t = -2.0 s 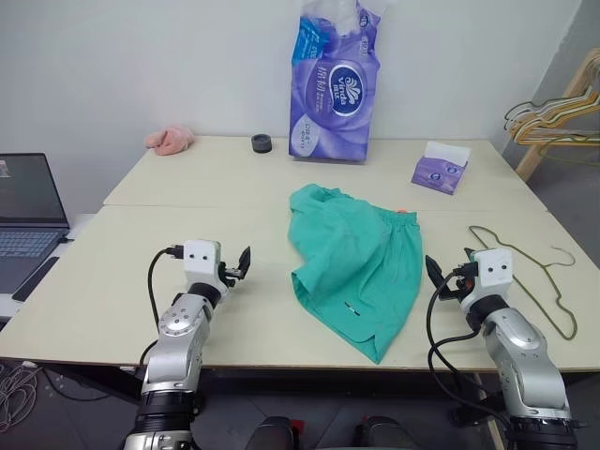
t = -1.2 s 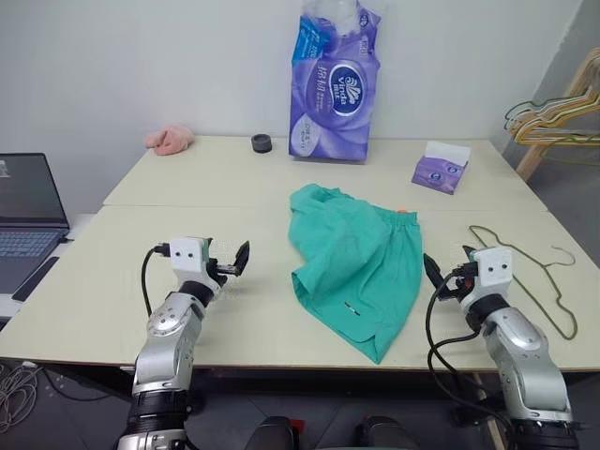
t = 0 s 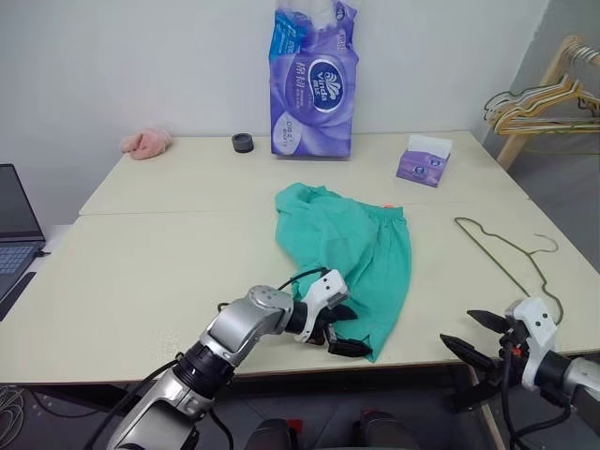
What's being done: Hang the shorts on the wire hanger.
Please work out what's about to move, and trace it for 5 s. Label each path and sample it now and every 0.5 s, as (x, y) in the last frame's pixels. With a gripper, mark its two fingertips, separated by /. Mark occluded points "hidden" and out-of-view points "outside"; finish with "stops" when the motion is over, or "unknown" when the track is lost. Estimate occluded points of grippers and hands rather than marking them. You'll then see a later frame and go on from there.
green shorts: (345, 262) (343, 261) (325, 243) (304, 240) (304, 245) (310, 256) (314, 253) (326, 219) (339, 185) (352, 235) (354, 235)
olive green wire hanger: (516, 262) (514, 262) (512, 258) (512, 256) (511, 255) (514, 256) (509, 253) (503, 246) (497, 239) (502, 247) (503, 248)
left gripper: (358, 317)/(373, 352) (356, 321)/(359, 328) (293, 253)/(293, 258) (255, 242)/(255, 246) (251, 249)/(251, 253) (245, 271)/(244, 274) (236, 253)/(235, 257) (220, 223)/(219, 226) (203, 192)/(202, 196) (226, 348)/(224, 352) (252, 240)/(257, 259)
right gripper: (440, 335)/(467, 312) (427, 315)/(456, 290) (410, 273)/(431, 239) (382, 245)/(386, 212) (380, 252)/(371, 231) (395, 265)/(394, 254) (399, 269)/(401, 258) (395, 247)/(397, 239) (391, 226)/(393, 220) (386, 305)/(388, 297) (378, 302)/(380, 292)

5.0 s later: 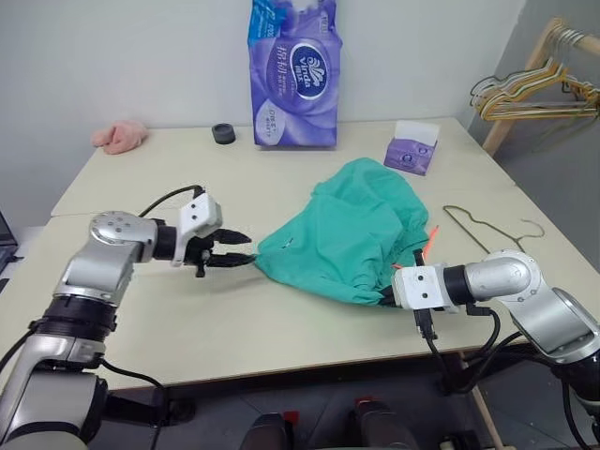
green shorts: (354, 235) (359, 235) (357, 235) (345, 240) (323, 258) (315, 297) (325, 300) (331, 312) (334, 313) (317, 317) (315, 317)
olive green wire hanger: (503, 248) (510, 250) (507, 249) (500, 246) (497, 246) (510, 253) (507, 251) (504, 250) (513, 254) (484, 238) (482, 235)
left gripper: (252, 240)/(257, 259) (269, 260)/(266, 299) (275, 256)/(272, 283) (253, 278)/(252, 288) (210, 317)/(211, 324) (210, 382)/(212, 393) (237, 385)/(237, 400) (261, 378)/(248, 414) (326, 228)/(345, 262) (361, 238)/(370, 281) (364, 236)/(372, 279)
right gripper: (378, 302)/(380, 292) (382, 302)/(383, 292) (383, 303)/(384, 294) (378, 300)/(379, 292) (371, 306)/(373, 299) (394, 352)/(396, 346) (415, 361)/(415, 351) (427, 387)/(407, 351) (447, 238)/(480, 216) (541, 267)/(574, 244) (507, 265)/(541, 241)

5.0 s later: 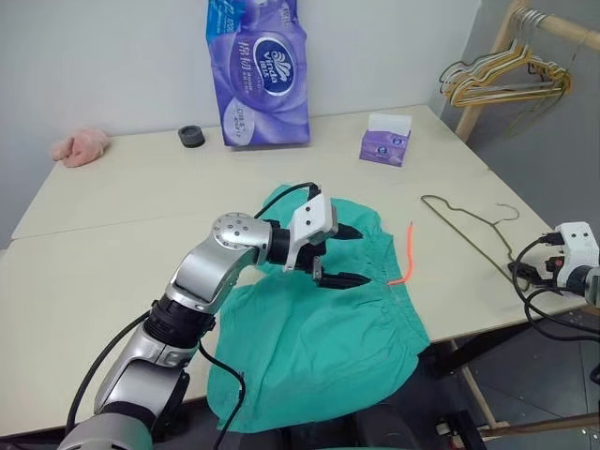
olive green wire hanger: (482, 235) (487, 237) (493, 229) (429, 219) (362, 221) (342, 222) (344, 228) (351, 237) (358, 246) (360, 253) (359, 261)
left gripper: (364, 236)/(372, 279) (362, 235)/(369, 279) (333, 217)/(348, 252) (290, 197)/(305, 223) (290, 220)/(299, 248) (298, 249)/(301, 266) (301, 261)/(303, 270) (304, 266)/(305, 275) (306, 272)/(307, 279) (307, 276)/(308, 283) (307, 279)/(308, 287)
right gripper: (507, 265)/(541, 241) (515, 271)/(516, 267) (520, 264)/(522, 258) (481, 235)/(483, 230) (422, 220)/(422, 216) (404, 218)/(403, 214) (400, 235)/(401, 222) (397, 262)/(401, 235) (395, 289)/(401, 249) (392, 295)/(395, 267) (393, 292)/(394, 286)

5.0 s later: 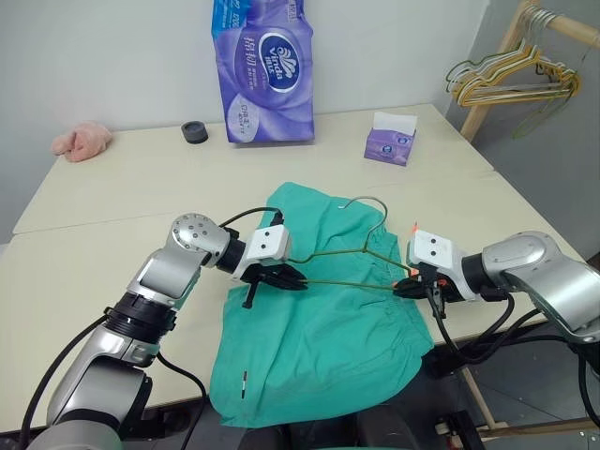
olive green wire hanger: (359, 261) (401, 270) (454, 283) (472, 308) (456, 309) (449, 290) (473, 296) (473, 321) (450, 308) (432, 295) (412, 274)
left gripper: (307, 279)/(308, 287) (299, 257)/(302, 269) (286, 229)/(293, 248) (309, 286)/(311, 308) (304, 293)/(305, 315) (309, 227)/(317, 247) (308, 229)/(316, 248) (310, 231)/(316, 251) (311, 230)/(317, 250) (311, 227)/(317, 246) (310, 224)/(316, 244)
right gripper: (393, 292)/(394, 286) (425, 310)/(426, 304) (465, 332)/(467, 328) (479, 362)/(481, 358) (464, 366)/(466, 362) (445, 336)/(447, 332) (472, 345)/(474, 341) (469, 373)/(471, 369) (443, 357)/(445, 353) (422, 341)/(424, 336) (404, 316)/(406, 311)

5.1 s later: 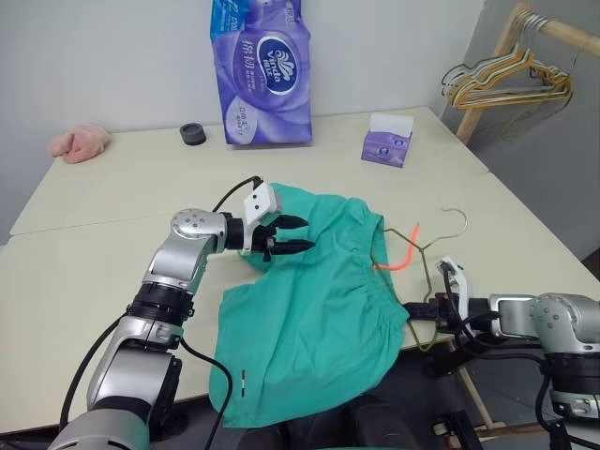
green shorts: (308, 306) (307, 303) (309, 299) (300, 304) (298, 314) (298, 311) (299, 310) (299, 310) (299, 307) (302, 306) (316, 301)
olive green wire hanger: (408, 269) (400, 257) (392, 230) (367, 235) (347, 246) (342, 246) (340, 244) (338, 241) (335, 237) (332, 230) (316, 227)
left gripper: (309, 223)/(316, 244) (303, 218)/(310, 238) (283, 183)/(294, 201) (293, 177)/(294, 217) (310, 215)/(299, 254) (304, 235)/(300, 256) (299, 250)/(301, 254) (297, 251)/(299, 255) (295, 249)/(297, 253) (292, 246)/(294, 249) (275, 248)/(276, 252)
right gripper: (400, 310)/(402, 306) (395, 301)/(397, 297) (384, 274)/(386, 270) (381, 278)/(382, 274) (372, 278)/(374, 273) (371, 271)/(375, 263) (379, 264)/(388, 246) (407, 273)/(424, 234) (364, 311)/(389, 288) (375, 299)/(389, 290) (405, 275)/(407, 271)

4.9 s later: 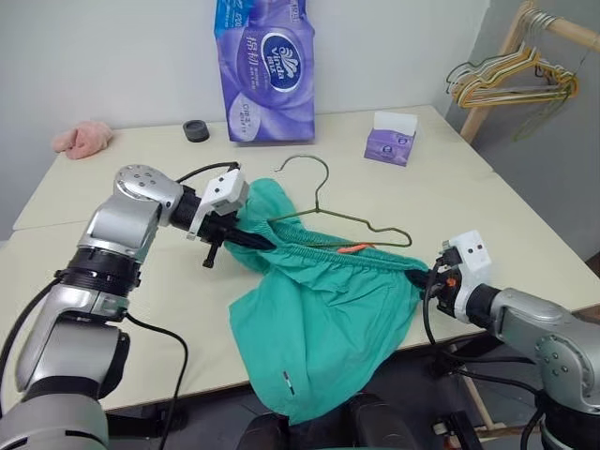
green shorts: (316, 301) (318, 303) (322, 304) (322, 301) (330, 295) (345, 291) (358, 289) (359, 291) (358, 290) (362, 289) (375, 289)
olive green wire hanger: (316, 224) (316, 238) (317, 241) (321, 244) (333, 244) (346, 245) (356, 248) (359, 251) (361, 251) (362, 240) (376, 238)
left gripper: (276, 246)/(276, 249) (275, 260)/(276, 262) (277, 254)/(278, 257) (281, 255)/(282, 259) (292, 260)/(293, 264) (305, 263)/(305, 266) (314, 268)/(314, 271) (316, 269)/(316, 273) (313, 260)/(316, 270) (298, 220)/(313, 249) (297, 203)/(307, 230)
right gripper: (404, 274)/(407, 270) (407, 280)/(410, 277) (413, 278)/(415, 276) (404, 271)/(406, 268) (390, 262)/(395, 250) (389, 271)/(402, 238) (403, 276)/(415, 236) (408, 281)/(418, 247) (406, 272)/(408, 262) (407, 271)/(411, 264) (423, 273)/(432, 257)

